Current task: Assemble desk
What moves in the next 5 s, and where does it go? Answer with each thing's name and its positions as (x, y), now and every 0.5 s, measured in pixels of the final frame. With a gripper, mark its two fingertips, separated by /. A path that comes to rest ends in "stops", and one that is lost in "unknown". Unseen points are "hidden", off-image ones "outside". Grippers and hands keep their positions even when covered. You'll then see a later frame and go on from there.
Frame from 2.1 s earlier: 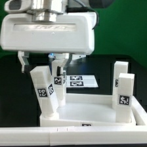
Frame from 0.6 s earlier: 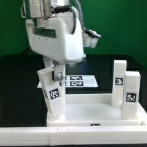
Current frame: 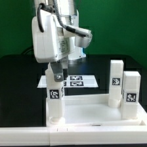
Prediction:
white desk leg: (55, 94) (53, 95) (50, 95) (50, 96) (53, 96) (55, 96) (55, 96) (55, 96) (55, 96) (55, 96) (56, 96)
gripper: (64, 77)/(61, 80) (53, 75)/(68, 79) (41, 77)/(67, 79) (36, 77)/(65, 78) (44, 78)/(56, 78) (48, 76)/(54, 79) (53, 75)/(52, 78) (52, 73)/(57, 78) (49, 75)/(69, 81) (46, 78)/(71, 80) (53, 79)/(62, 81)

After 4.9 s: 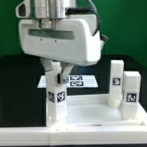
gripper: (52, 79)/(63, 81) (58, 78)/(58, 82) (55, 78)/(59, 83) (45, 79)/(65, 83) (46, 80)/(70, 82) (52, 81)/(61, 83) (56, 81)/(54, 84) (55, 79)/(53, 85) (53, 78)/(64, 80) (45, 82)/(74, 80) (43, 83)/(71, 84)

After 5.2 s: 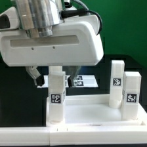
gripper: (43, 85)/(71, 85) (50, 84)/(59, 86) (52, 83)/(51, 87) (48, 81)/(60, 87) (42, 82)/(67, 86) (46, 83)/(69, 84) (53, 83)/(62, 86) (57, 83)/(55, 87) (50, 82)/(59, 88) (41, 83)/(63, 87) (47, 84)/(62, 87)

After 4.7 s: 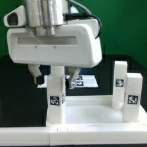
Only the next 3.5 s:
gripper: (43, 84)/(69, 87) (50, 84)/(59, 87) (57, 84)/(54, 88) (58, 84)/(53, 89) (53, 85)/(65, 91) (48, 85)/(74, 87) (54, 85)/(61, 87) (60, 85)/(57, 89)

